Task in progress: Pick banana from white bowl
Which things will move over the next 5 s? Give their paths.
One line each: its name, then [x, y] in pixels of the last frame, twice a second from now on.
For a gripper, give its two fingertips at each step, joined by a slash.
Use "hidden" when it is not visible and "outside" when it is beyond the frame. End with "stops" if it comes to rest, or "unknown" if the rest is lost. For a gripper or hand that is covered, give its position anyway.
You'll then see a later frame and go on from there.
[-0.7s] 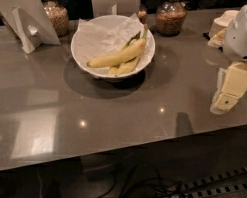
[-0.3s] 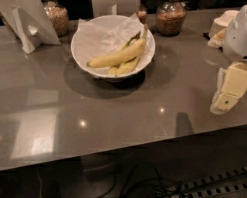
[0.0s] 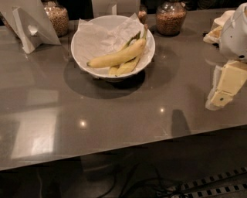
robot gripper: [211, 108]/[205, 40] [193, 93]/[186, 25] [175, 79]/[166, 14] [158, 65]/[145, 5] [141, 58]/[128, 7] [128, 53]/[118, 18] [123, 52]/[116, 28] [120, 55]/[114, 33] [117, 61]/[112, 40] [116, 65]/[112, 46] [118, 65]/[115, 50]

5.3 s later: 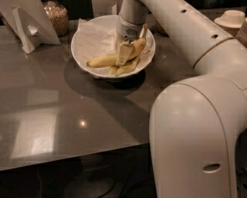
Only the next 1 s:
yellow banana: [120, 56] [123, 55] [129, 51]
robot gripper: [120, 65]/[117, 51] [123, 64]/[121, 51] [129, 60]/[125, 49]

